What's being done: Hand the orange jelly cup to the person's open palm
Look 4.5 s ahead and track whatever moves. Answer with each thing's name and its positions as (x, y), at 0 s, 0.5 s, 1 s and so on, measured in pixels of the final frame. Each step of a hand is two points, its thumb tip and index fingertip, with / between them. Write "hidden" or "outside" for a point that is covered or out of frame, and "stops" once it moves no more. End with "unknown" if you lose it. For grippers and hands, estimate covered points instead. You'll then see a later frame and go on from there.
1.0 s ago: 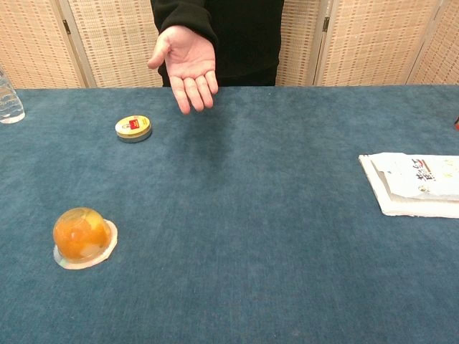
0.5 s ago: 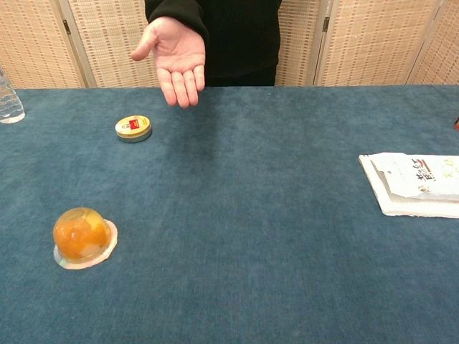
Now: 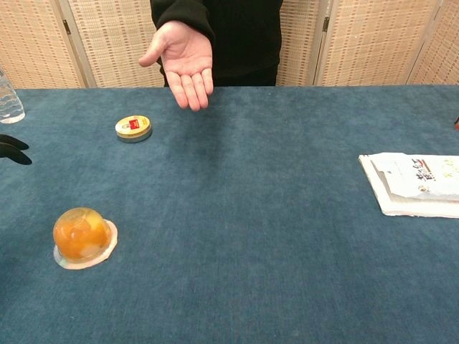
orange jelly cup: (85, 239) (85, 239) (87, 235) (93, 237) (93, 151) (164, 92) (189, 64) (179, 71) (186, 74) (186, 70)
black and silver robot hand: (0, 226)/(31, 163) (59, 250)/(93, 191) (77, 256)/(101, 209) (85, 256)/(105, 211) (88, 171)/(105, 125) (159, 111)/(178, 65) (183, 80)/(205, 41) (170, 77)/(212, 18) (136, 76)/(132, 5) outside
human hand: (140, 63)/(183, 107) (143, 71)/(184, 114) (143, 77)/(185, 120) (143, 85)/(184, 125) (143, 92)/(179, 126) (140, 93)/(174, 124) (143, 87)/(191, 105) (139, 89)/(189, 111) (152, 84)/(197, 114) (154, 78)/(194, 111)

